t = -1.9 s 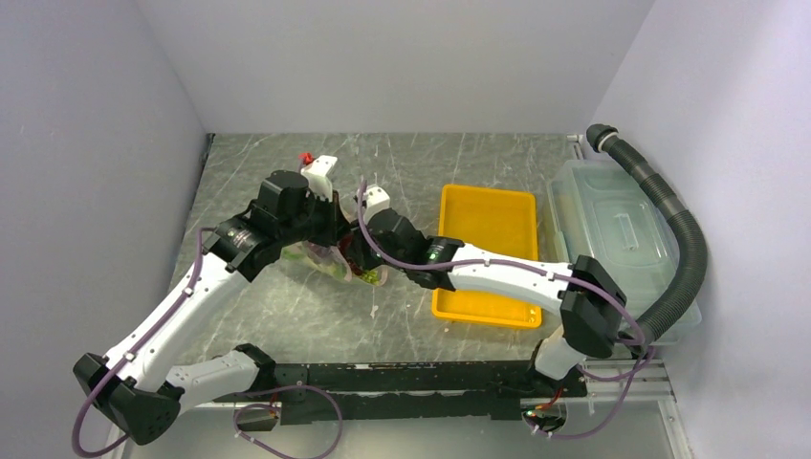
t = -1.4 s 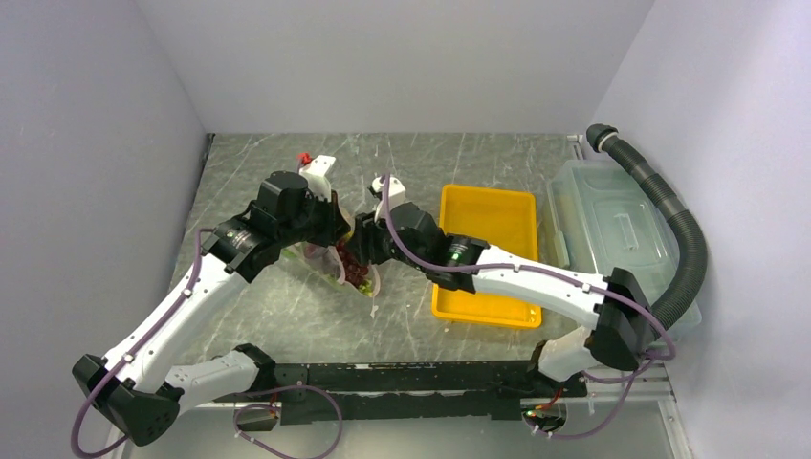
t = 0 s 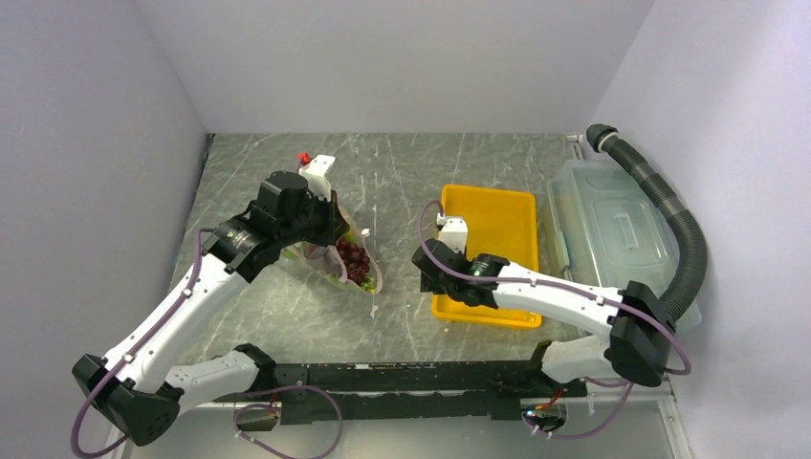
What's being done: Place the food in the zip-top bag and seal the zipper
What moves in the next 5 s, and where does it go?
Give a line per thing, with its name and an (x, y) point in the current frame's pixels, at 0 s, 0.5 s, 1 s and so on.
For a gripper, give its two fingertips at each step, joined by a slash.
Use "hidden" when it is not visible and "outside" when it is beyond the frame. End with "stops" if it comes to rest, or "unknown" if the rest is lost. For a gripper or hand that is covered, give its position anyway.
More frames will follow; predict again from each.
yellow plastic tray: (488, 256) (487, 252) (487, 246) (498, 238) (503, 230) (485, 228) (485, 236) (482, 240) stops
robot's right gripper: (426, 277)/(445, 277) (435, 283)/(442, 283) (440, 279)/(443, 279) (449, 280)/(452, 280) (447, 279)/(451, 279) (437, 274)/(441, 274) (441, 274)/(445, 273) (432, 276)/(448, 274) (417, 259)/(441, 257) (391, 277)/(410, 275) (382, 283)/(397, 282)

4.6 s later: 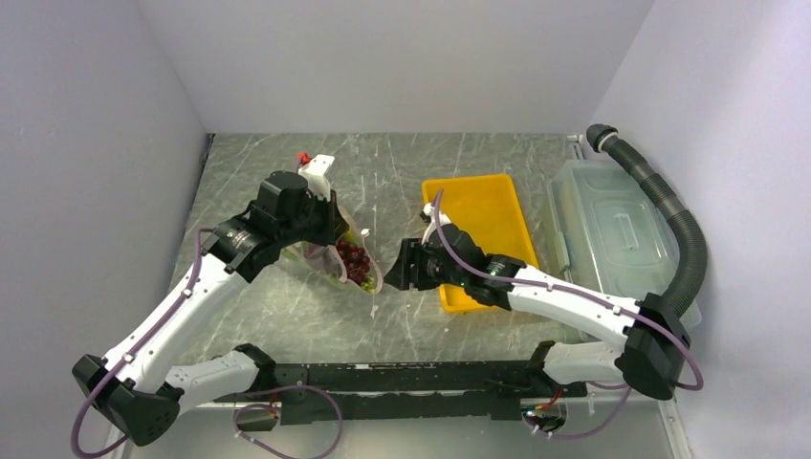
clear zip-top bag of toy food: (335, 254) (335, 254) (336, 251) (337, 250) (346, 246) (357, 242) (372, 260) (382, 262) (378, 257) stops
robot's right gripper: (386, 278)/(404, 276) (378, 281)/(392, 280) (378, 274)/(386, 274) (380, 265)/(380, 265) (385, 255)/(385, 255) (391, 238)/(391, 238) (392, 216)/(392, 216) (402, 228)/(402, 228) (408, 226)/(408, 226) (399, 217)/(399, 217) (392, 225)/(392, 224)

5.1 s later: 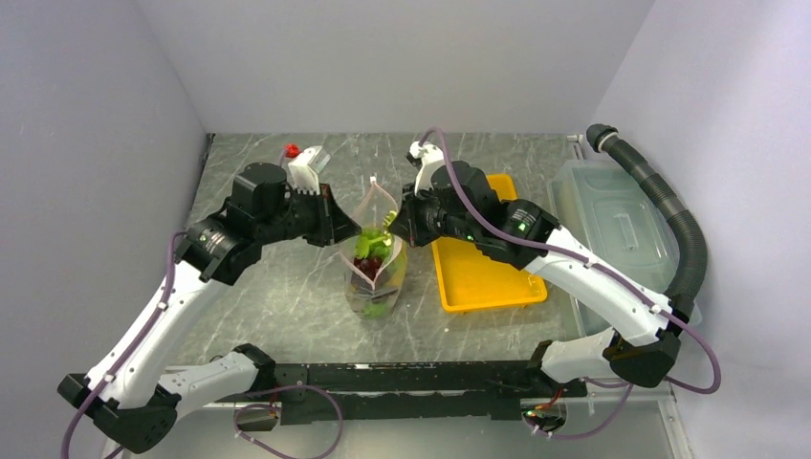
clear zip-top bag of toy food: (374, 256) (374, 259) (369, 260) (373, 265) (376, 275) (376, 295) (376, 313) (374, 321) (373, 326) (367, 323) (359, 316)
robot's left gripper: (361, 229)/(361, 229) (365, 230)/(365, 230) (360, 229)/(360, 229) (357, 229)/(357, 229) (361, 235)/(361, 235) (368, 256)/(368, 256) (369, 274)/(369, 274) (369, 281)/(369, 281) stops
robot's right gripper: (391, 227)/(391, 227) (385, 226)/(387, 225) (394, 216)/(407, 212) (399, 204)/(423, 195) (413, 217)/(436, 197) (418, 276)/(425, 244) (411, 304)/(405, 269) (398, 306)/(391, 280) (399, 304)/(395, 287) (397, 299)/(397, 297) (405, 299)/(405, 296)

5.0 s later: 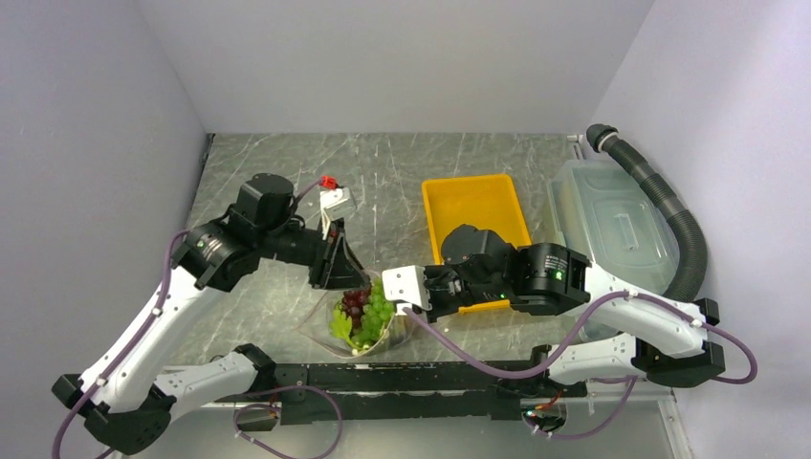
clear zip-top bag of toy food: (359, 316) (370, 322) (382, 329) (373, 322) (369, 307) (370, 307) (368, 308) (363, 311) (367, 320) stops
robot's left gripper: (369, 280)/(370, 285) (362, 265)/(362, 300) (379, 249)/(376, 290) (388, 262)/(379, 300) (382, 268)/(376, 307) (373, 267)/(374, 298) (372, 277)/(372, 279) (371, 286)/(371, 286) (372, 296)/(372, 296) stops
robot's right gripper: (405, 299)/(405, 296) (402, 294)/(402, 291) (396, 299)/(396, 297) (391, 288)/(391, 286) (385, 274)/(385, 271) (385, 268)/(386, 265) (385, 266)/(386, 263) (387, 274)/(391, 262) (400, 297)/(407, 266) (384, 300)/(388, 271) (376, 294)/(376, 290)

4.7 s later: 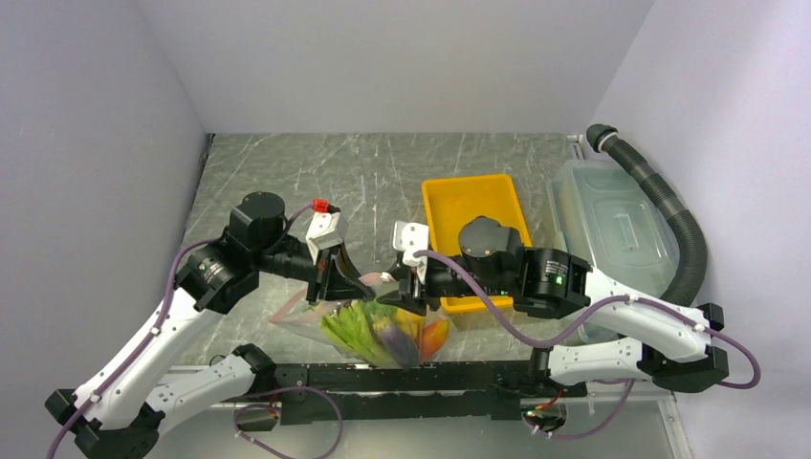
clear zip-top bag of toy food: (371, 325) (369, 324) (381, 328) (388, 329) (389, 328) (390, 327) (394, 321) (398, 315) (407, 312) (409, 307) (402, 304)
robot's left gripper: (374, 295)/(374, 295) (372, 297)/(372, 297) (372, 282)/(367, 305) (382, 271)/(377, 294) (385, 274)/(381, 291) (385, 278)/(383, 290) (386, 283)/(386, 283) (386, 280)/(386, 280) (380, 276)/(380, 276) (372, 276)/(372, 276) (363, 276)/(363, 276)
robot's right gripper: (378, 298)/(380, 280) (375, 292)/(375, 292) (381, 302)/(381, 302) (383, 299)/(383, 299) (383, 293)/(383, 293) (383, 292)/(383, 291) (384, 290)/(384, 290) (393, 282)/(393, 282) (409, 272)/(409, 272) (423, 268)/(423, 268) (429, 264)/(429, 264)

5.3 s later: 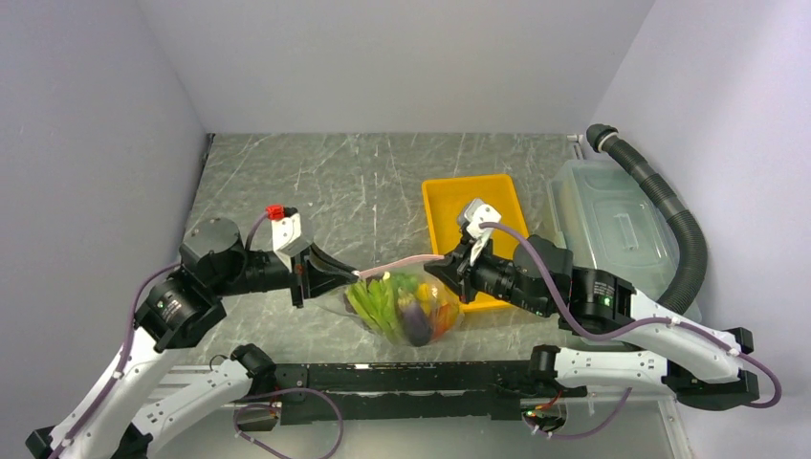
clear zip-top bag of toy food: (397, 303) (382, 304) (373, 309) (371, 314) (370, 319) (369, 323) stops
robot's left gripper: (355, 274)/(355, 274) (348, 276)/(348, 276) (354, 279)/(354, 279) (360, 283)/(360, 283) (361, 287)/(361, 287) (360, 284)/(361, 289) (349, 273)/(354, 294) (342, 272)/(348, 291) (356, 272)/(359, 282) (353, 280)/(356, 290) (355, 288)/(358, 299)
robot's right gripper: (428, 262)/(428, 262) (425, 257)/(425, 257) (413, 266)/(429, 243) (387, 283)/(395, 247) (377, 298)/(379, 268) (372, 290)/(372, 289) (377, 294)/(377, 294) stops

